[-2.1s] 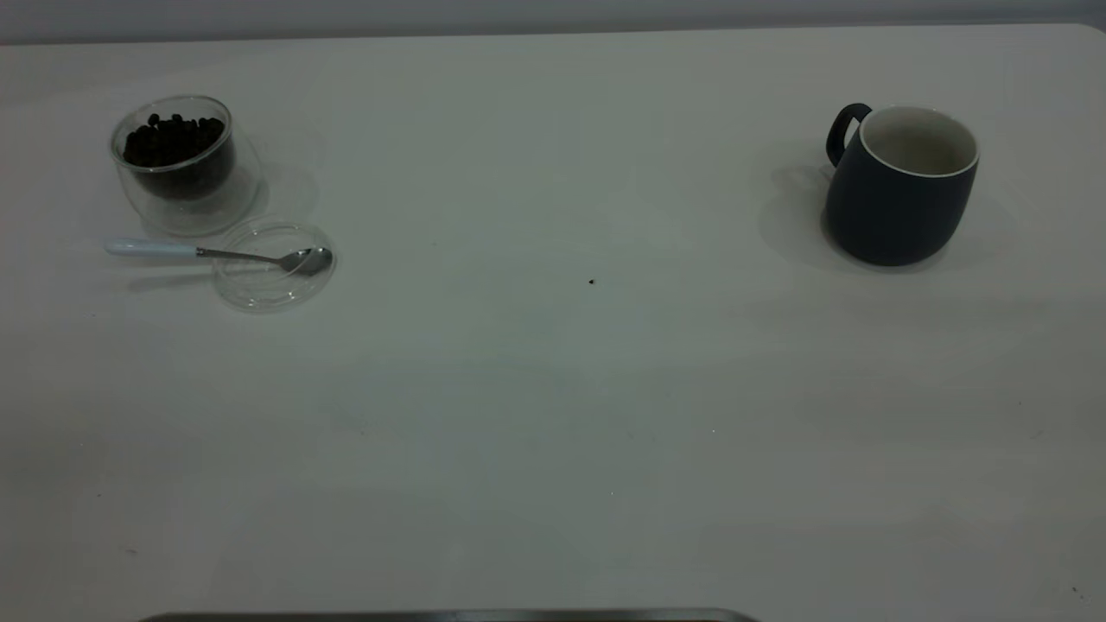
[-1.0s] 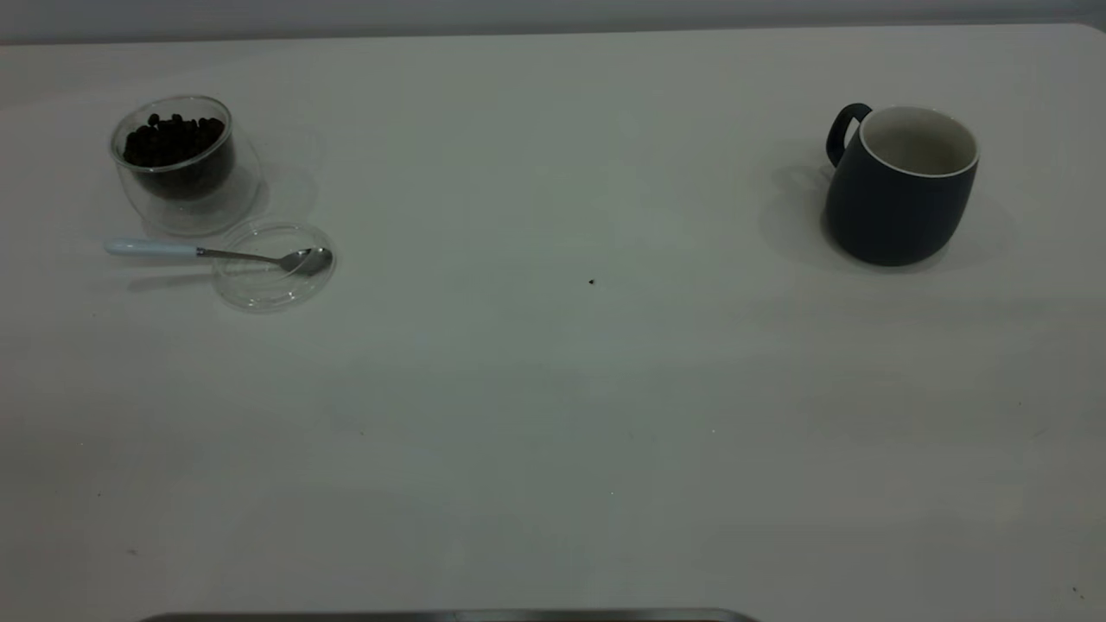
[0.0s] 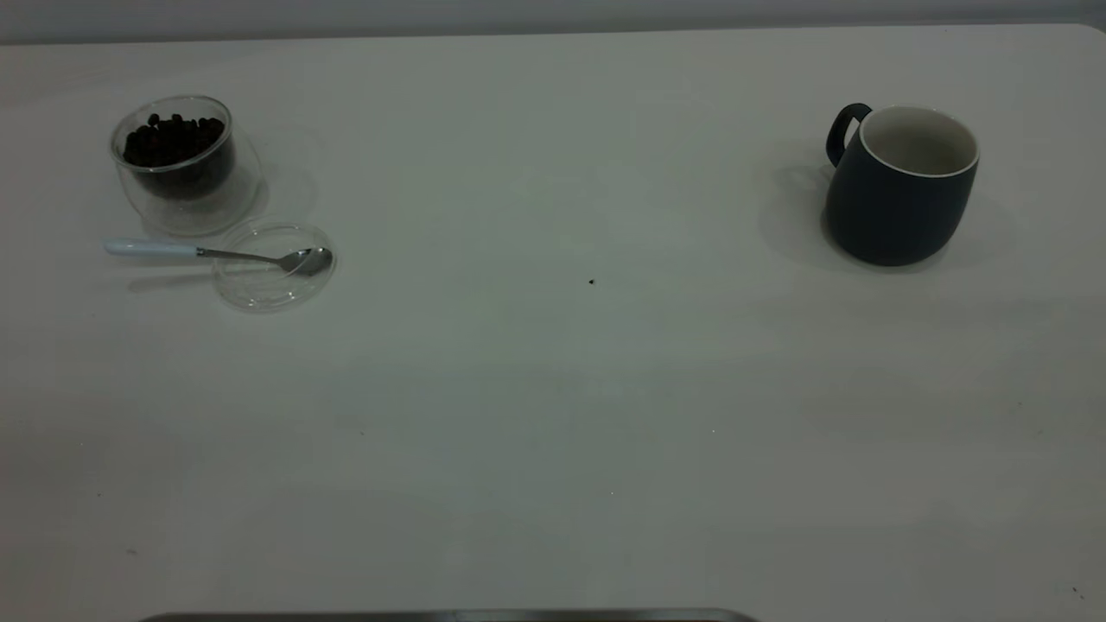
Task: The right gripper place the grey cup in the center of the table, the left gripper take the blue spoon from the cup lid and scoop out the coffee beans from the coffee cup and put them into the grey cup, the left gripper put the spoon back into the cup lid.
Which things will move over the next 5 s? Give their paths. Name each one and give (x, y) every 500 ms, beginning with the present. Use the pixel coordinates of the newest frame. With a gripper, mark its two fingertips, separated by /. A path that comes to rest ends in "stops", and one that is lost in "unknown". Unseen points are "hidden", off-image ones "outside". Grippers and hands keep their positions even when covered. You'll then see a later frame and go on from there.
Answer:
dark grey cup: (900, 185) (900, 185) (900, 185) (900, 185) (900, 185) (900, 185) (884, 187) (786, 200) (635, 212) (581, 214) (570, 213)
robot's right gripper: outside outside outside outside (1059, 190)/(1060, 140) (1029, 194)/(1018, 146) (995, 188)/(981, 140) (884, 200)/(870, 151) (704, 218)/(708, 167) (582, 214)/(600, 164) (650, 20)/outside

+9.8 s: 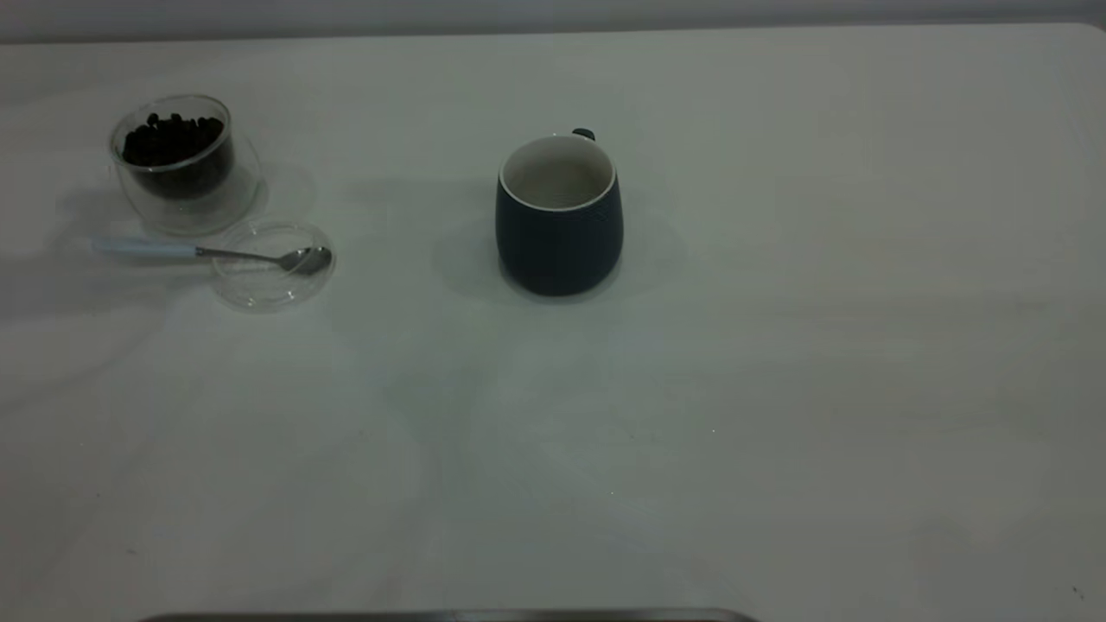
blue-handled spoon: (221, 256) (221, 256) (221, 256) (221, 256) (221, 256) (221, 256) (221, 256) (221, 255) (221, 254) (206, 239) (171, 235)
robot's left gripper: outside outside (0, 244)/(12, 192) (96, 251)/(108, 212) (132, 254)/(141, 212) (151, 244)/(156, 202) (151, 241)/(156, 207) (147, 256)/(153, 220) (149, 245)/(152, 230) (133, 220)/(135, 209) (95, 205)/(98, 193)

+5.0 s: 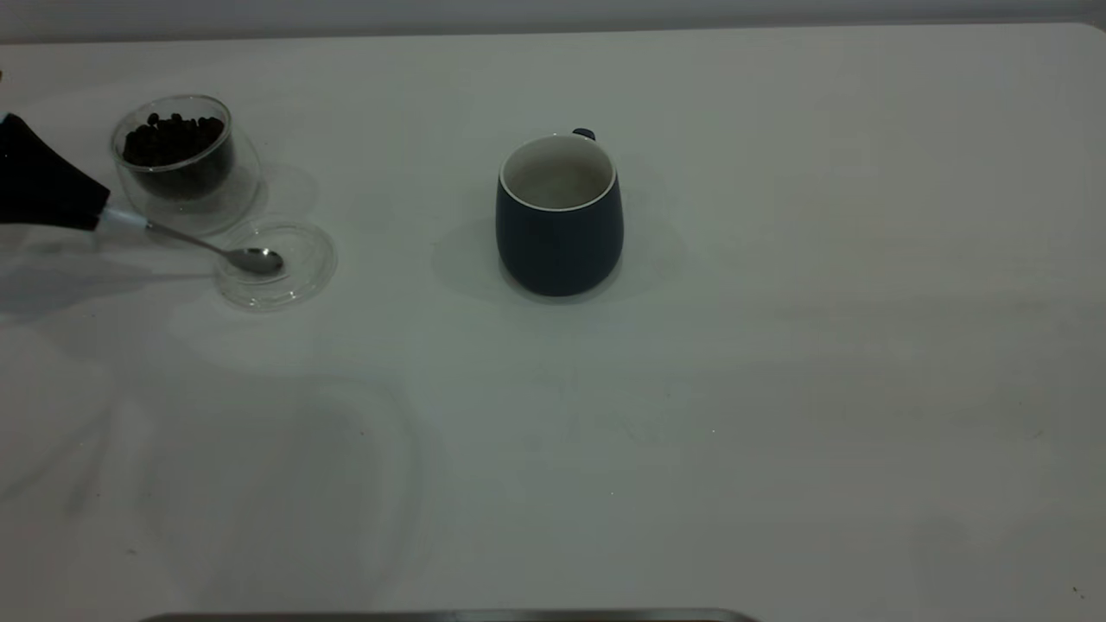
blue-handled spoon: (171, 235) (192, 173) (136, 78) (70, 68) (84, 91) (93, 94) (102, 106) (106, 126) (93, 125) (94, 131) (93, 116)
robot's left gripper: (95, 205)/(98, 193) (96, 156)/(101, 144) (35, 1)/outside outside outside outside (22, 81)/(26, 73) (30, 111)/(35, 100) (24, 116)/(29, 103) (12, 111)/(14, 96) (5, 93)/(5, 78)

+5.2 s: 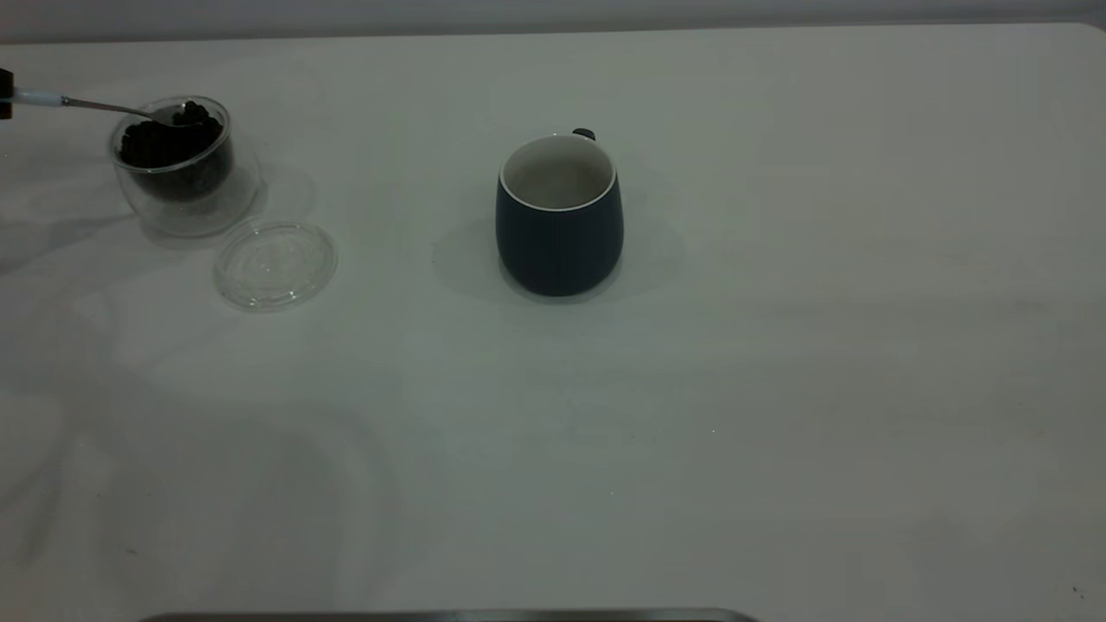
blue-handled spoon: (92, 107) (104, 98) (116, 90) (182, 71) (313, 55) (414, 60) (473, 77) (473, 114) (471, 112) (472, 77) (441, 48)
spoonful of coffee beans: (190, 114) (203, 107) (216, 100) (283, 84) (412, 73) (512, 82) (569, 102) (563, 145) (558, 157) hidden hidden
robot's left gripper: (4, 93)/(4, 78) (4, 92)/(4, 77) (31, 87)/(32, 72) (111, 48)/(111, 32) (250, 37)/(252, 22) (342, 32)/(345, 17) (395, 43)/(399, 28) (397, 85)/(400, 74) (396, 85)/(398, 80) (393, 39)/(394, 33) (350, 23)/(352, 11)

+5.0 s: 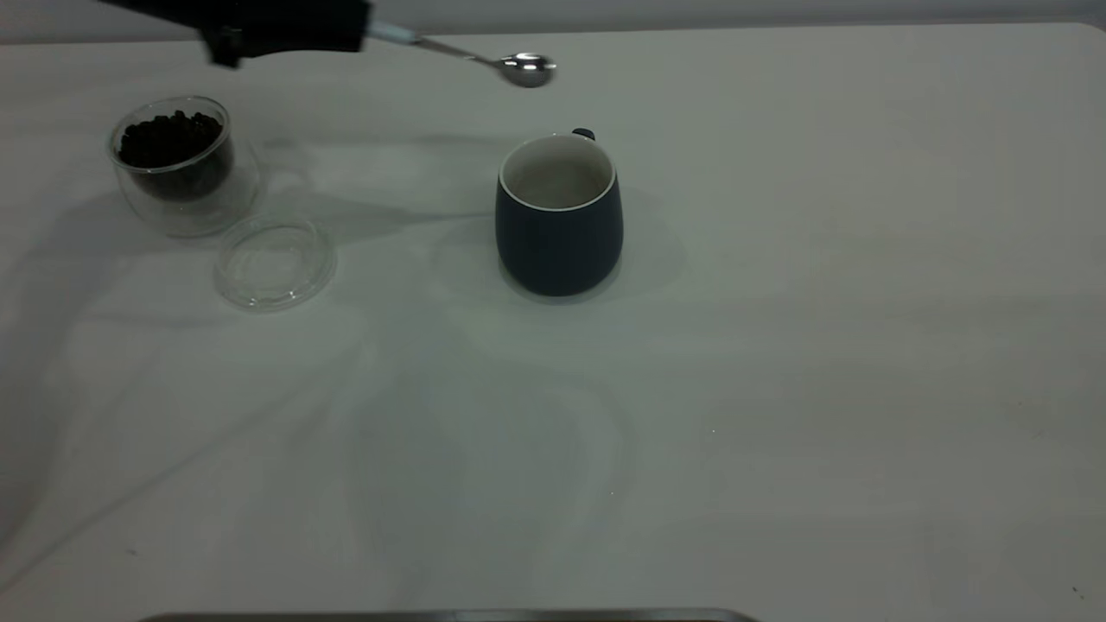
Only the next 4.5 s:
blue-handled spoon: (441, 48) (241, 48) (136, 160) (174, 229) (216, 255) stops
robot's left gripper: (350, 23)/(352, 11) (107, 49)/(107, 33) (28, 153)/(29, 139) (93, 229)/(94, 216) (142, 253)/(144, 242) (151, 247)/(157, 220) (110, 251)/(132, 210) outside outside outside

